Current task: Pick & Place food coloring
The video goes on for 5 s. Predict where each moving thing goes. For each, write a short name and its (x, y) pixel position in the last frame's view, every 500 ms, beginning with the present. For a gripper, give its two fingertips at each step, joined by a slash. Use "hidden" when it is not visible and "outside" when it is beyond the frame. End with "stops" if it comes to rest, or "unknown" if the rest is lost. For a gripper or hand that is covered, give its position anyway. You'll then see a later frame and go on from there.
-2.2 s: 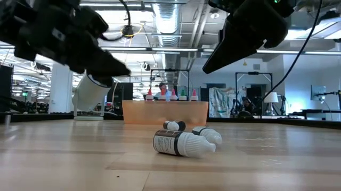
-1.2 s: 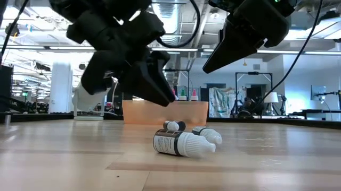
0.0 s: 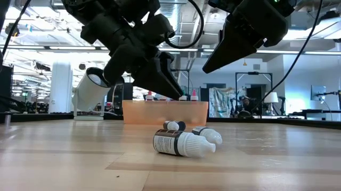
white-capped food coloring bottle: (177, 126) (177, 126) (177, 126) (176, 126) (176, 126) (176, 126) (175, 126) (173, 126) (170, 126) (164, 121) (161, 107)
white-capped food coloring bottle: (171, 126) (164, 126) (156, 127) (149, 127) (156, 126) (153, 126) (142, 126) stops
robot's left gripper: (182, 95)/(179, 97) (181, 96)/(174, 101) (177, 109)/(166, 114) (176, 127)/(165, 133) (180, 120)/(170, 125) (183, 116)/(179, 120) (181, 127)/(177, 132) (179, 129)/(175, 133) (178, 130)/(176, 132) (169, 122)/(168, 125) (173, 85)/(172, 88)
robot's right gripper: (205, 72)/(204, 71) (205, 72)/(204, 71) (204, 71)/(203, 70) (204, 71)/(203, 70) (204, 71)/(203, 70) (204, 71)/(203, 70) (202, 69)/(202, 68) (202, 69)/(202, 69) (202, 69)/(202, 69) (220, 84)/(219, 82) (224, 87)/(222, 84)

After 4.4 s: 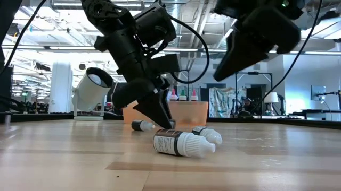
white-capped food coloring bottle: (165, 124) (161, 109) (158, 95) (156, 86) hidden (170, 120) (170, 120) (170, 120) (170, 120) hidden hidden
robot's left gripper: (171, 126)/(169, 128) (173, 95)/(172, 98) (163, 81)/(163, 84) (159, 86)/(160, 89) (157, 87)/(157, 93) (130, 71)/(127, 73) (84, 78)/(75, 78) (78, 49)/(68, 49) (87, 47)/(79, 48) stops
robot's right gripper: (215, 80)/(214, 78) (224, 87)/(223, 84) (221, 86)/(220, 83) (219, 86)/(218, 84) (215, 83)/(215, 82) (199, 78)/(199, 78) (153, 74)/(157, 77) (144, 95)/(152, 97) (142, 101)/(151, 103) (136, 124)/(146, 123) (140, 130)/(146, 129)

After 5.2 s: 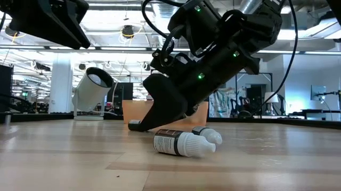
white-capped food coloring bottle: (140, 126) (152, 106) (178, 77) (184, 87) (179, 110) (175, 121) (178, 121) (180, 121) stops
robot's left gripper: (89, 47)/(81, 47) (89, 52)/(82, 54) (95, 45)/(88, 45) (95, 43)/(88, 43) (95, 43)/(88, 44) (97, 36)/(89, 35) (119, 20)/(104, 16) (170, 76)/(154, 72) (190, 117)/(176, 119) (175, 148)/(160, 153) (175, 149)/(165, 153)
robot's right gripper: (142, 130)/(145, 129) (153, 110)/(155, 109) (181, 77)/(183, 76) (186, 92)/(188, 92) (186, 93)/(190, 93) (185, 73)/(189, 72) (211, 42)/(213, 42) (234, 21)/(233, 26) stops

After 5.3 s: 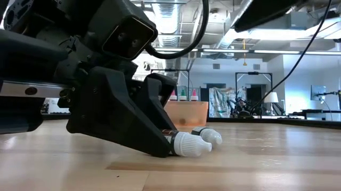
white-capped food coloring bottle: (181, 121) (181, 121) (181, 121) (181, 121) (181, 121) (189, 121) (186, 121) stops
brown-labeled food coloring bottle: (180, 143) (178, 109) (166, 58) (165, 79) (165, 83) (176, 121) stops
robot's left gripper: (177, 148)/(167, 153) (177, 112)/(171, 115) (165, 57)/(164, 61) (164, 78)/(165, 81) (163, 84)/(165, 86) (164, 83)/(166, 86) (171, 55)/(170, 55) (113, 66)/(100, 61) (77, 73)/(57, 70) (86, 68)/(68, 66) (86, 67)/(68, 65)
robot's right gripper: (236, 28)/(236, 31) (239, 41)/(239, 42) (238, 40)/(238, 41) (238, 40)/(238, 41) (235, 42)/(235, 43) (233, 40)/(234, 41) (218, 43)/(221, 45) (205, 48)/(207, 54) (199, 69)/(205, 76) (196, 99)/(203, 102) (195, 122)/(208, 123)

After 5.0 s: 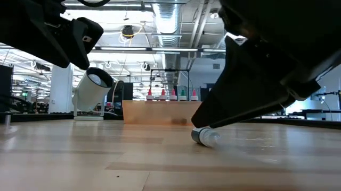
white-capped food coloring bottle: (207, 137) (209, 137) (211, 136) (210, 133) (201, 117) (186, 90) (176, 80) (173, 88) (172, 94) (169, 114) (168, 121)
robot's left gripper: (86, 67)/(68, 65) (86, 67)/(68, 65) (86, 68)/(68, 66) (86, 68)/(68, 66) (86, 68)/(68, 66) (87, 66)/(69, 65) (86, 66)/(68, 65) (86, 66)/(68, 65) (87, 66)/(69, 64) (88, 62)/(70, 58) (134, 37)/(127, 32)
robot's right gripper: (194, 124)/(208, 125) (208, 143)/(219, 141) (216, 146)/(222, 143) (215, 143)/(218, 141) (203, 125)/(206, 123) (181, 90)/(183, 88) (185, 85)/(187, 84) (174, 90)/(176, 89) (173, 91)/(178, 90) (169, 89)/(175, 87) (174, 39)/(178, 39)

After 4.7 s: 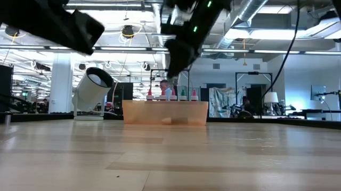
robot's left gripper: (90, 53)/(73, 47) (147, 44)/(145, 41) (141, 21)/(139, 17) (97, 31)/(94, 27) (86, 33)/(82, 29) (86, 41)/(82, 37) (86, 41)/(82, 37) (85, 31)/(81, 27) (84, 34)/(79, 30) (82, 43)/(77, 39) (86, 63)/(85, 59)
robot's right gripper: (169, 78)/(174, 76) (189, 36)/(192, 37) (222, 21)/(222, 26) (237, 25)/(237, 30) (241, 31)/(239, 38) (246, 42)/(243, 49) (266, 31)/(262, 38) (271, 25)/(267, 32) (271, 33)/(264, 40) (271, 43)/(263, 49) (273, 42)/(264, 49)

